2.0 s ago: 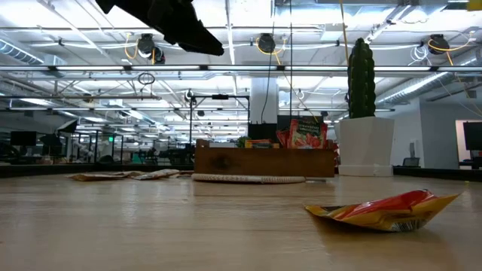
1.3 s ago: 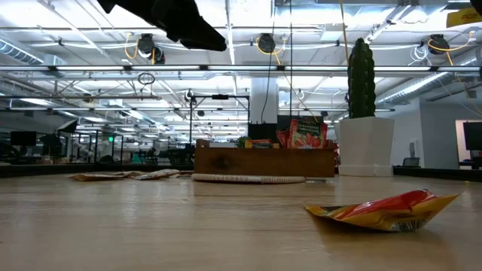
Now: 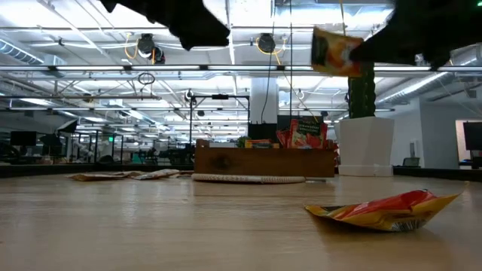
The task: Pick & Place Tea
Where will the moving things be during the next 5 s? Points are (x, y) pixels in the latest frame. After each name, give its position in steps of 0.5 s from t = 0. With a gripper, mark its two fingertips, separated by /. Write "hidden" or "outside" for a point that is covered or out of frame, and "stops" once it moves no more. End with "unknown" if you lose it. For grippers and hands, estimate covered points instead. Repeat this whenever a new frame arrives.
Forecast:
yellow tea packet: (337, 53) (292, 82) (269, 60) (263, 50) (260, 45) (260, 44) (260, 43) (259, 45) (238, 72) (245, 111) (254, 129)
robot's left gripper: (232, 44)/(232, 35) (266, 47)/(271, 39) (248, 54)/(255, 50) (246, 54)/(253, 50) (246, 52)/(254, 49) (243, 45)/(250, 40) (243, 49)/(250, 43) (248, 47)/(249, 46) (226, 64)/(226, 64) (234, 110)/(234, 110) (248, 124)/(248, 124)
robot's right gripper: (350, 61)/(350, 61) (302, 85)/(302, 85) (282, 64)/(282, 64) (274, 50)/(274, 50) (273, 51)/(273, 51) (274, 51)/(274, 51) (274, 49)/(274, 49) (274, 49)/(274, 49) (282, 50)/(282, 50) (311, 33)/(311, 33) (336, 51)/(336, 51)

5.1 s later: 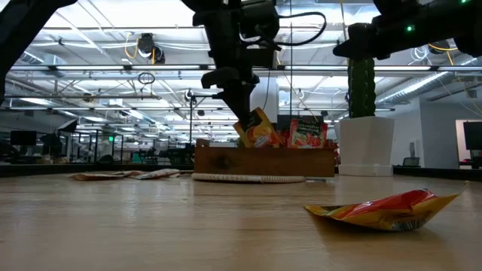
yellow tea packet: (257, 133) (258, 145) (259, 144) (260, 149) (261, 151) (261, 151) (261, 151) hidden hidden (260, 151) (260, 151)
robot's left gripper: (247, 125)/(247, 125) (244, 139)/(244, 139) (250, 136)/(250, 137) (248, 129)/(247, 132) (253, 115)/(251, 122) (267, 121)/(267, 121) (264, 153)/(264, 153) (258, 169)/(258, 169) (257, 166)/(257, 166) (257, 156)/(256, 158) (259, 145)/(259, 146)

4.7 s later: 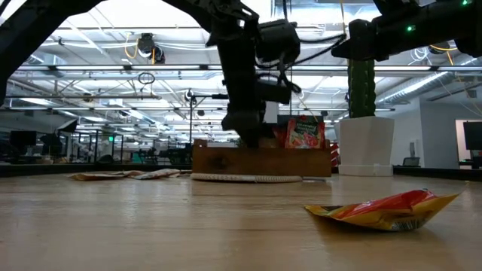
yellow tea packet: (386, 212) (386, 212) (386, 212) (386, 212) (386, 212) (384, 211) (380, 209) (377, 207) (326, 140) (269, 62) (249, 78)
robot's left gripper: (257, 149)/(256, 151) (256, 142)/(256, 144) (270, 42)/(268, 39) (223, 13)/(222, 9) (178, 17)/(177, 14) (172, 17)/(170, 13) (171, 25)/(170, 20) (171, 28)/(170, 23) (171, 28)/(170, 23) (185, 54)/(185, 49) (236, 47)/(235, 30)
robot's right gripper: (335, 56)/(335, 56) (335, 55)/(335, 55) (335, 57)/(335, 57) (326, 28)/(326, 28) outside outside/(399, 103) (441, 245)/(369, 186) (390, 233)/(376, 222) (303, 99)/(303, 99) (280, 76)/(280, 76) (258, 90)/(258, 90)

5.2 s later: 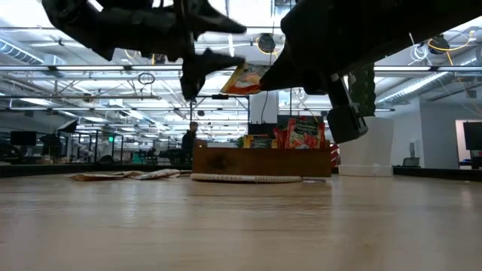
yellow tea packet: (247, 79) (246, 80) (240, 77) (239, 76) (234, 65) (238, 70) (256, 96) (262, 120) (261, 133) (261, 135) (260, 141)
robot's left gripper: (247, 60)/(247, 31) (242, 87)/(248, 64) (243, 78)/(248, 57) (244, 74)/(247, 58) (246, 62)/(246, 60) (248, 56)/(248, 56) (256, 67)/(256, 67) (263, 100)/(263, 100) (262, 124)/(262, 124) stops
robot's right gripper: (258, 90)/(258, 90) (258, 90)/(258, 90) (251, 88)/(251, 88) (251, 88)/(251, 88) (249, 87)/(249, 87) (260, 69)/(260, 69) (294, 66)/(294, 66) (328, 53)/(328, 53) (333, 62)/(333, 62) stops

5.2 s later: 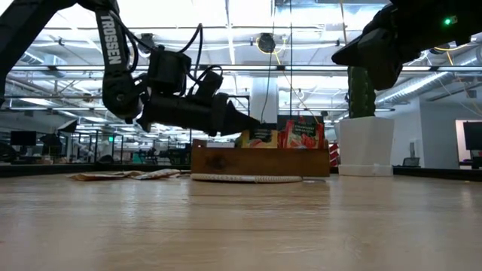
robot's left gripper: (260, 126)/(263, 125) (238, 94)/(242, 91) (174, 83)/(175, 81) (177, 131)/(180, 131) (189, 146)/(190, 149) (185, 159)/(184, 166) (191, 171)/(191, 180) (185, 167)/(185, 174) (194, 137)/(202, 135) (205, 164)/(212, 166) (199, 177)/(206, 181)
robot's right gripper: (334, 62)/(334, 62) (338, 50)/(338, 50) (362, 17)/(362, 17) (383, 27)/(383, 27) (395, 30)/(395, 30) stops

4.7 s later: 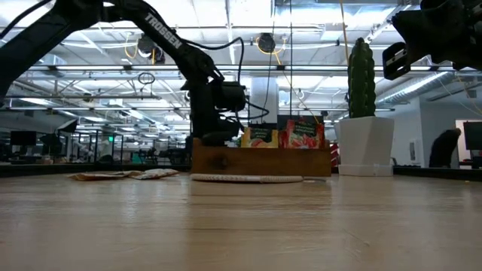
reddish tea packet: hidden (197, 172) (194, 172) (196, 126) (215, 121) (220, 134) (219, 145) hidden hidden hidden hidden
robot's left gripper: (205, 174)/(212, 177) (190, 175)/(196, 179) (186, 176)/(189, 178) (188, 130)/(188, 130) (215, 114)/(215, 115) (207, 148)/(208, 148) (214, 155)/(216, 158) (212, 148)/(217, 158) (213, 144)/(217, 155) (214, 142)/(217, 154) (221, 130)/(224, 141)

